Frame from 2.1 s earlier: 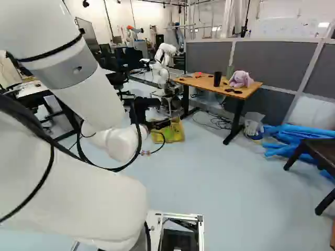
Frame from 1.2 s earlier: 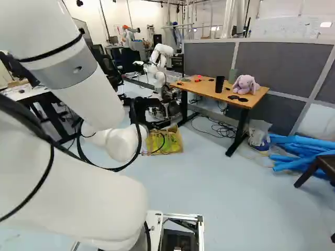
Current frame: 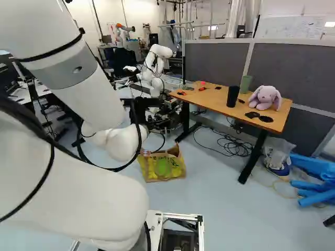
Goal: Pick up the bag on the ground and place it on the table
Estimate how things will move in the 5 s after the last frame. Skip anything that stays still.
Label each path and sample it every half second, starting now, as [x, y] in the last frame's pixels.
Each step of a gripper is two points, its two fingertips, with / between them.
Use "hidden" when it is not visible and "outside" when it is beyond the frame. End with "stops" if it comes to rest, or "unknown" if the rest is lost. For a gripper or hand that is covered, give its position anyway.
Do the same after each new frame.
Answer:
yellow and green burlap tote bag: [162, 164] [162, 174] [163, 184] [165, 191] stops
black two-finger gripper: [160, 104]/[171, 123] [160, 104]/[171, 123] [160, 104]/[171, 123] [160, 103]/[171, 123] [161, 103]/[172, 122] [160, 106]/[172, 124] [156, 114]/[171, 129] [152, 122]/[170, 135] [149, 132]/[169, 142] [148, 140]/[167, 149] [148, 146]/[166, 154]

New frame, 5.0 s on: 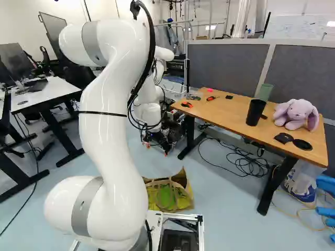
black two-finger gripper: [148, 146]/[166, 155] [149, 151]/[166, 159] [150, 154]/[166, 162] [151, 157]/[166, 166] [154, 159]/[165, 170] [157, 162]/[164, 175] [160, 165]/[162, 178] [161, 167]/[160, 181] [161, 170]/[161, 184] [162, 173]/[161, 187] [162, 176]/[161, 188]

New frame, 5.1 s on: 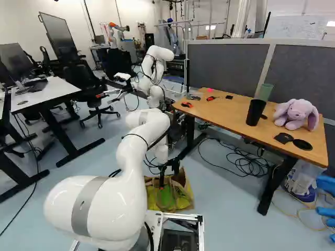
yellow and green burlap tote bag: [165, 191] [165, 191] [165, 191] [165, 190] [164, 187] [164, 184] [164, 181] [164, 178] [164, 175] [163, 172] [162, 168]
black two-finger gripper: [162, 176]/[161, 189] [163, 179]/[162, 186] [163, 181]/[162, 184] [162, 180]/[162, 183] [162, 177]/[162, 179] [161, 175]/[161, 177] [161, 172]/[161, 175] [161, 169]/[161, 171] [160, 167]/[162, 168] [159, 164]/[162, 165] [159, 160]/[161, 161]

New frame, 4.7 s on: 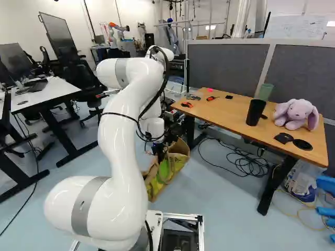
yellow and green burlap tote bag: [163, 170] [162, 167] [161, 162] [161, 158] [160, 154] [160, 150] [159, 145] [158, 143] [157, 141] stops
black two-finger gripper: [159, 162]/[161, 164] [158, 158]/[161, 159] [158, 154]/[160, 155] [157, 151]/[160, 151] [157, 147]/[159, 147] [155, 143]/[158, 144] [154, 140]/[157, 140] [153, 137]/[156, 138] [151, 134]/[154, 135] [150, 132]/[153, 133] [149, 131]/[152, 132]

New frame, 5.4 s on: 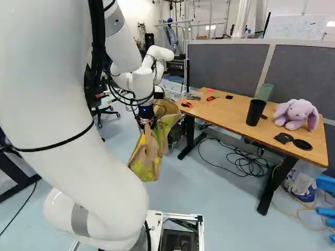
yellow and green burlap tote bag: [154, 140] [151, 136] [148, 132] [146, 128] [143, 123] [140, 118] [136, 113] [133, 107] [130, 100] [128, 92] [128, 91]
black two-finger gripper: [149, 130]/[152, 131] [147, 125]/[150, 125] [144, 120]/[147, 120] [142, 114]/[145, 115] [139, 108]/[143, 109] [137, 102]/[141, 102] [134, 94]/[138, 95] [132, 86]/[136, 86] [130, 75]/[134, 76] [128, 65]/[133, 66] [129, 64]/[133, 65]

